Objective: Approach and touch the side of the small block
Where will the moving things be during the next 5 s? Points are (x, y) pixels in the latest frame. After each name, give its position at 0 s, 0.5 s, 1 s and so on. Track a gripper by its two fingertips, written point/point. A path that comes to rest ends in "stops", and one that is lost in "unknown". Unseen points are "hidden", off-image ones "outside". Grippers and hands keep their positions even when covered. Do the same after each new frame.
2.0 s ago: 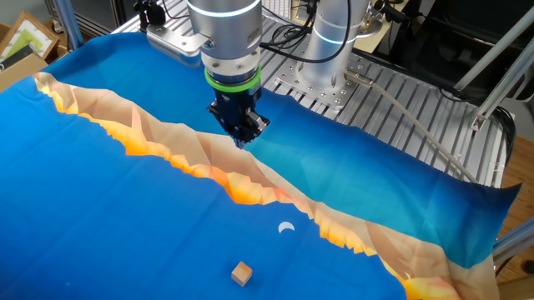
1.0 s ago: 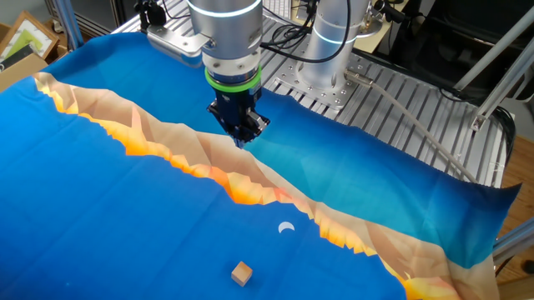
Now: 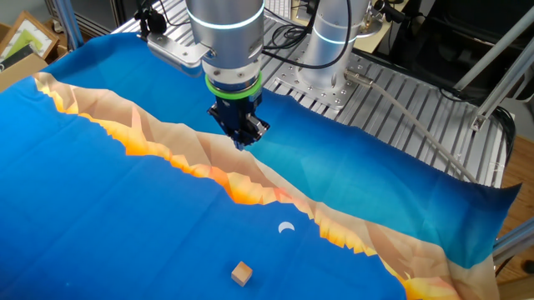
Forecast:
gripper: (241, 154)/(241, 154) (241, 156)/(241, 156) (240, 157)/(240, 157) (242, 157)/(237, 153) (244, 158)/(237, 154) (241, 165)/(241, 165) (238, 172)/(238, 172) (238, 202)/(238, 202) stops

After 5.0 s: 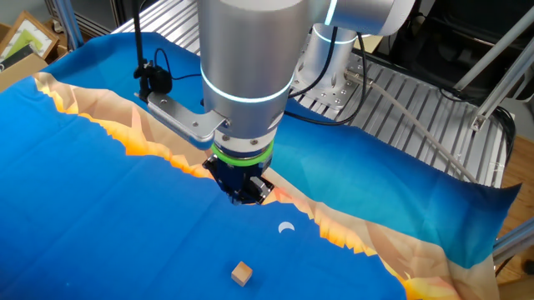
gripper: (238, 205)/(238, 205) (237, 206)/(237, 206) (238, 204)/(238, 204) (237, 205)/(237, 205) (237, 207)/(237, 207) (237, 214)/(237, 214) (234, 227)/(234, 227) (231, 239)/(231, 239) stops

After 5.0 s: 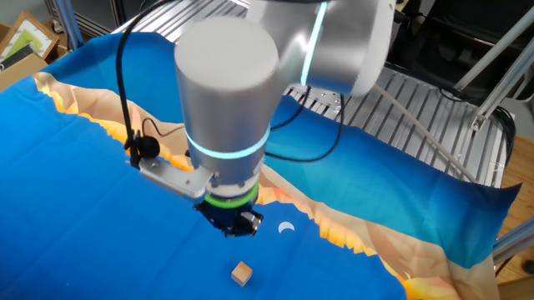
gripper: (228, 240)/(228, 240) (227, 243)/(227, 243) (227, 243)/(227, 243) (230, 251)/(230, 251) (231, 256)/(231, 256) (241, 269)/(241, 269) (239, 267)/(239, 267) (233, 262)/(233, 262) stops

